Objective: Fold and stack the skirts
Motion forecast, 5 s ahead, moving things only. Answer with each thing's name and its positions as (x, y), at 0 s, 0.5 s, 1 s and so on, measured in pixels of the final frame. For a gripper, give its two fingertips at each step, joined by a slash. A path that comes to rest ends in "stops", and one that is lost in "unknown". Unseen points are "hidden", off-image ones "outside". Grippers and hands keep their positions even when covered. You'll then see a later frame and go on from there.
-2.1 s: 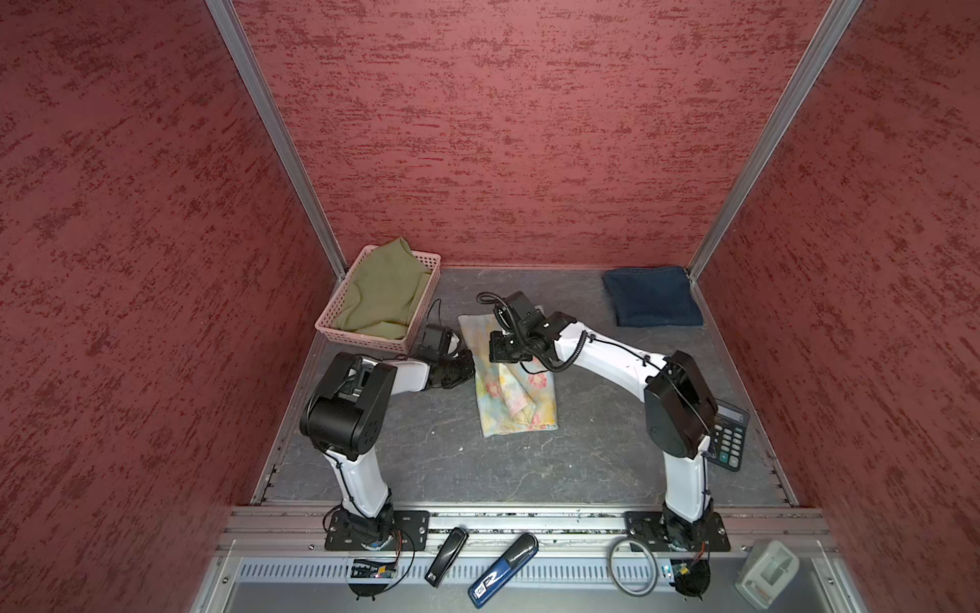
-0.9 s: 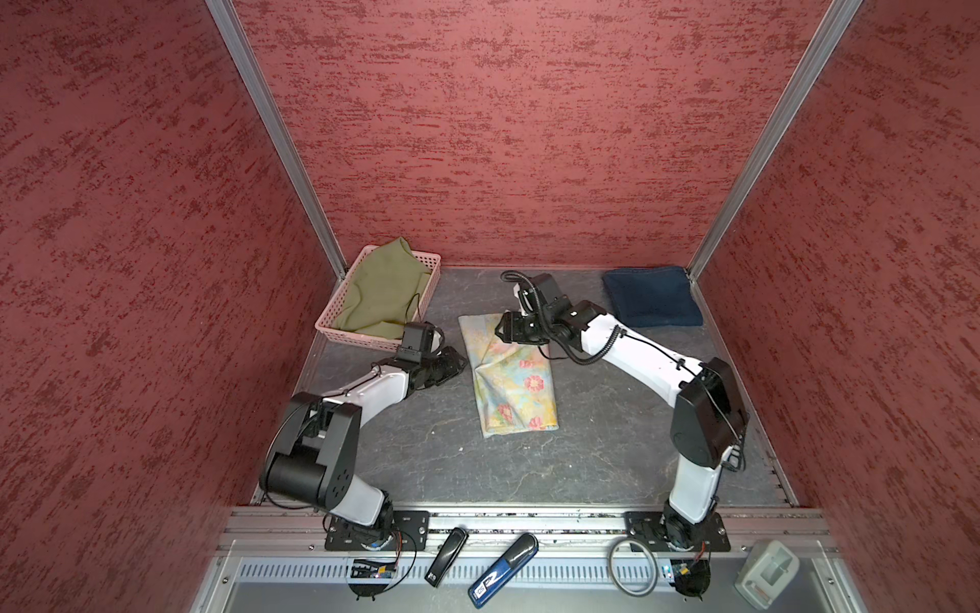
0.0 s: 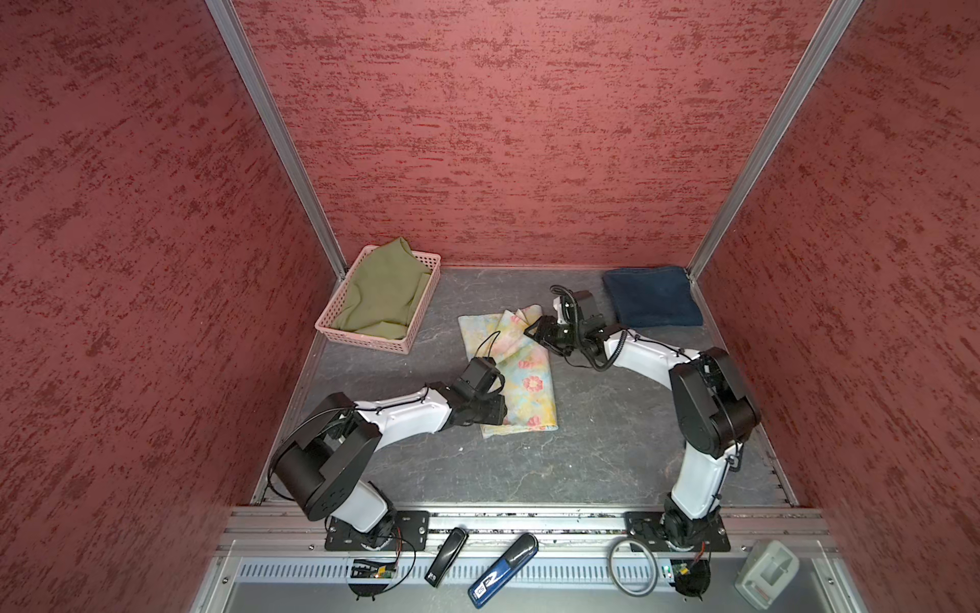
pastel floral skirt: (513, 371) (515, 370) (517, 370) (518, 370) (518, 370) (516, 371) (515, 370) (520, 372) (510, 388) (504, 394) (504, 394)
robot's left gripper: (491, 411)/(506, 413) (492, 412)/(508, 413) (500, 415)/(514, 417) (501, 415)/(515, 417) (494, 400)/(521, 402) (485, 368)/(514, 366) (477, 359)/(501, 359) (481, 375)/(482, 375) (499, 419)/(503, 420) (477, 375)/(513, 377) (484, 386)/(519, 391)
robot's right gripper: (526, 331)/(540, 340) (524, 336)/(537, 346) (511, 321)/(522, 331) (483, 272)/(495, 280) (561, 346)/(580, 357) (553, 402)/(573, 409) (552, 409)/(553, 410) (562, 385)/(563, 385) (560, 322)/(580, 327) (584, 340)/(609, 347) (573, 396)/(594, 404)

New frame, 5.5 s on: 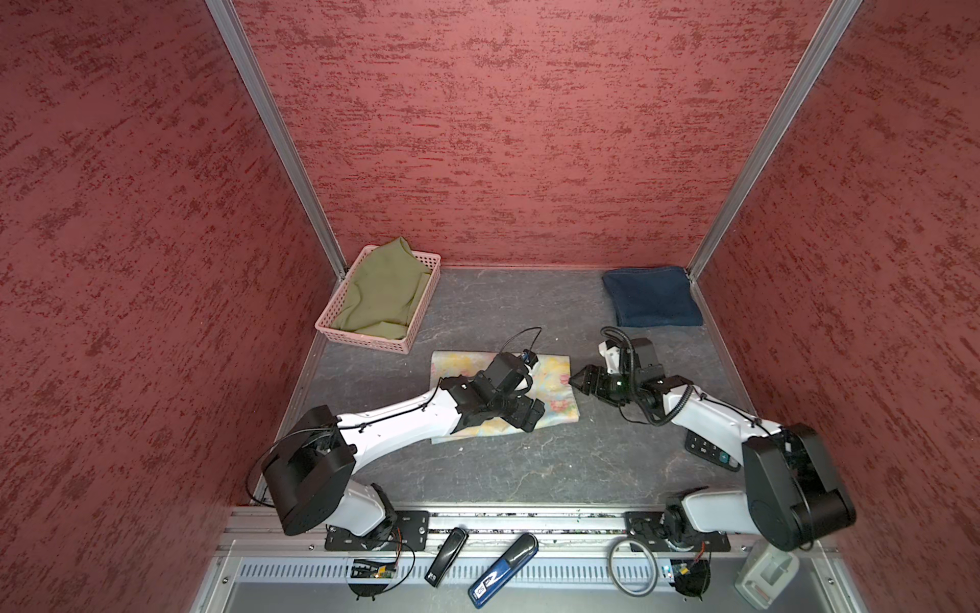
robot's left gripper: (514, 395)/(543, 413) (529, 402)/(555, 430) (559, 400)/(574, 430) (568, 408)/(569, 410) (558, 378)/(558, 378) (558, 368)/(559, 368) (557, 360)/(557, 361) (558, 359)/(559, 360) (566, 366)/(566, 367) (563, 377)/(563, 377) (542, 331)/(543, 332)
robot's right gripper: (569, 381)/(588, 390) (572, 378)/(588, 388) (595, 377)/(609, 391) (598, 371)/(611, 384) (584, 366)/(595, 379) (572, 357)/(579, 378) (570, 346)/(571, 374) (559, 335)/(559, 364) (553, 314)/(553, 340) (551, 310)/(552, 336) (565, 314)/(571, 338)

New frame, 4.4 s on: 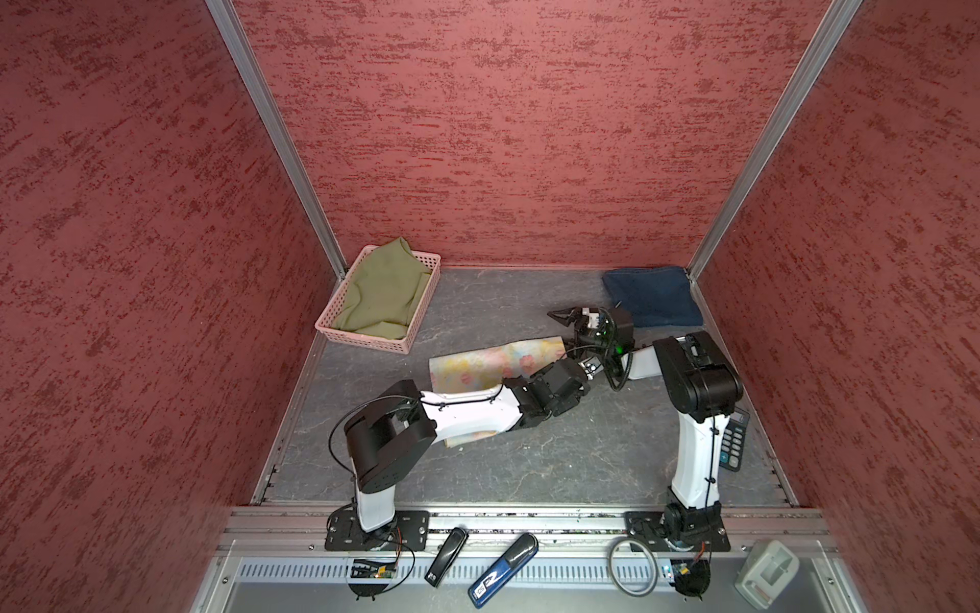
pastel floral skirt: (499, 389) (504, 387) (509, 381) (508, 379) (508, 378) (507, 377) (504, 377) (507, 375) (518, 375) (530, 362) (539, 367)
robot's left gripper: (565, 377)/(565, 378) (546, 345)/(547, 345) (533, 301)/(533, 301) (532, 305)/(532, 305) (533, 306)/(534, 306) (535, 304)/(535, 304) (535, 304)/(536, 305) (536, 304)/(536, 305) (552, 312)/(553, 313) (558, 292)/(558, 292) (579, 305)/(579, 306)
robot's right gripper: (551, 311)/(552, 337) (561, 315)/(565, 340) (577, 343)/(592, 365) (573, 367)/(582, 385) (575, 364)/(579, 374) (577, 361)/(580, 368) (574, 357)/(575, 359) (580, 353)/(581, 353) (586, 349)/(586, 349) (589, 326)/(589, 327) (589, 322)/(590, 323)

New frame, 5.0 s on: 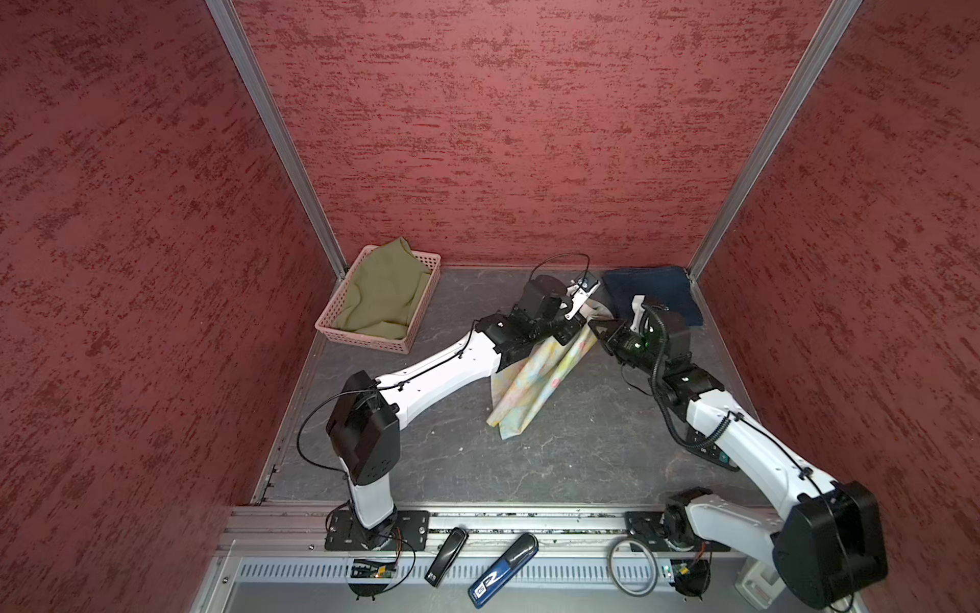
pastel floral skirt: (539, 368) (544, 360) (549, 360) (537, 347) (507, 330) (493, 333) (524, 363) (547, 380) (554, 391) (560, 396) (562, 397)
robot's left gripper: (579, 305)/(579, 306) (578, 297)/(578, 297) (585, 298)/(585, 299) (570, 283)/(570, 284) (521, 252)/(522, 252) (506, 236)/(507, 236) (561, 296)/(561, 297) (599, 318)/(600, 318) (615, 357)/(615, 358) (626, 386)/(636, 396) (570, 331)/(596, 343)
robot's right gripper: (589, 322)/(590, 323) (592, 312)/(592, 312) (589, 307)/(589, 307) (572, 284)/(572, 284) (519, 239)/(519, 239) (505, 241)/(506, 241) (578, 304)/(579, 305) (613, 353)/(613, 354) (624, 387)/(624, 388) (630, 395)/(637, 412) (630, 392)/(648, 415)

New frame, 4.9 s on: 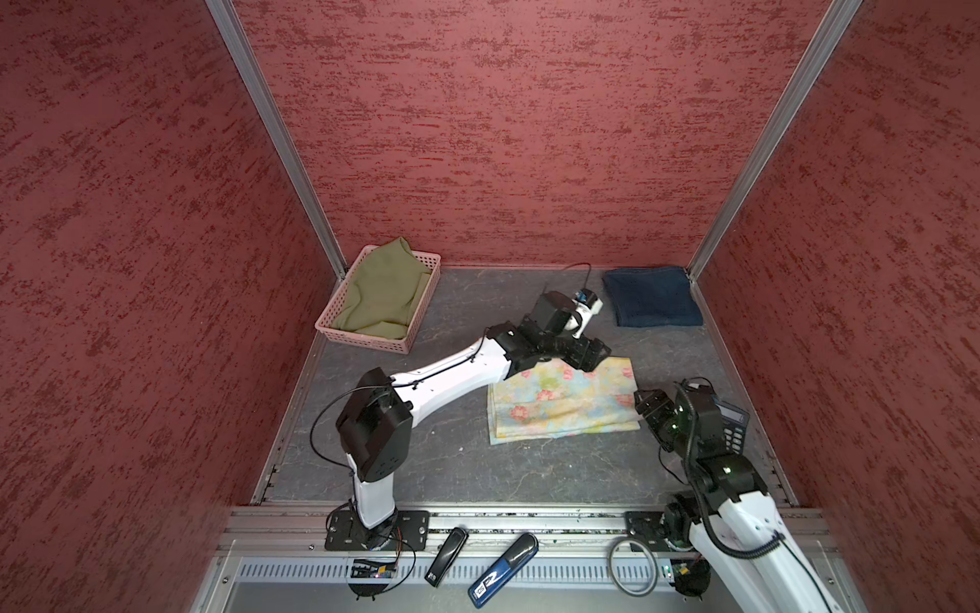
pastel floral skirt: (562, 397) (562, 397) (562, 397) (566, 395) (577, 389) (552, 388) (533, 388) stops
robot's left gripper: (585, 338)/(609, 353) (501, 380)/(523, 381) (482, 401)/(504, 395) (489, 400)/(508, 390) (511, 389)/(511, 389) (473, 380)/(473, 380) (453, 388)/(472, 376) (464, 383)/(484, 374) (463, 380)/(490, 374) (510, 386)/(535, 396) (514, 394)/(532, 402)
robot's right gripper: (636, 393)/(653, 417) (619, 379)/(642, 398) (622, 383)/(644, 401) (620, 377)/(642, 393) (621, 370)/(644, 386) (609, 375)/(633, 389) (592, 385)/(613, 395) (588, 413)/(603, 418) (591, 401)/(611, 409) (594, 406)/(612, 420) (580, 401)/(593, 415)

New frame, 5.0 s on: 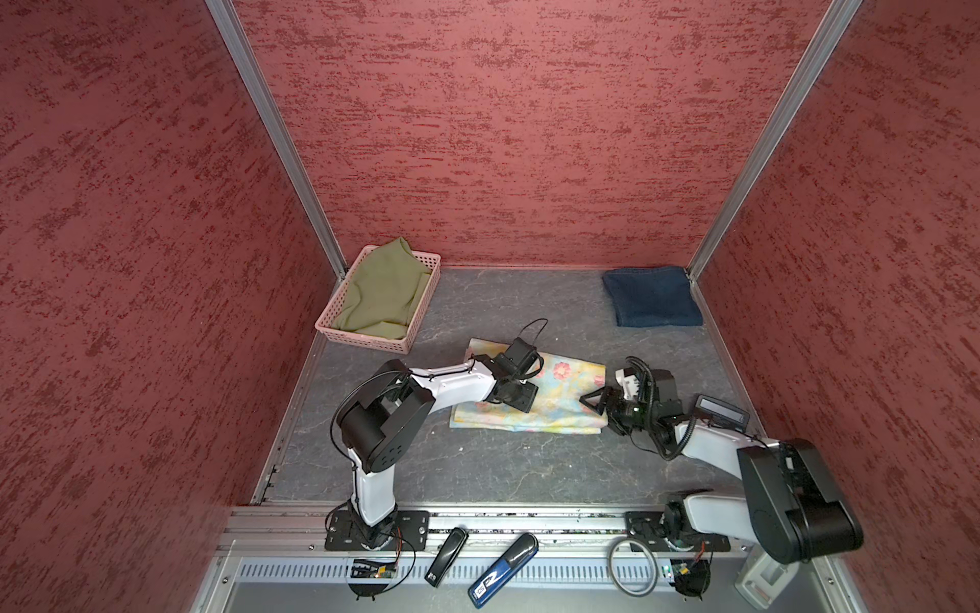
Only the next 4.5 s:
pastel floral skirt: (528, 389) (531, 386) (536, 378) (523, 373) (531, 370) (539, 365) (536, 371) (537, 375) (528, 379) (525, 376)
robot's left gripper: (513, 394)/(532, 402) (518, 392)/(534, 398) (536, 386)/(550, 390) (500, 375)/(517, 372) (472, 380)/(490, 374) (485, 382)/(488, 381) (498, 380)/(498, 380) (498, 380)/(498, 380) (491, 381)/(491, 381) (486, 382)/(486, 382)
robot's right gripper: (580, 402)/(594, 416) (591, 394)/(592, 394) (579, 361)/(580, 362) (569, 354)/(571, 354) (582, 354)/(584, 354) (584, 343)/(585, 343) (553, 351)/(554, 351) (542, 365)/(543, 364) (518, 372)/(529, 369) (521, 347)/(537, 345)

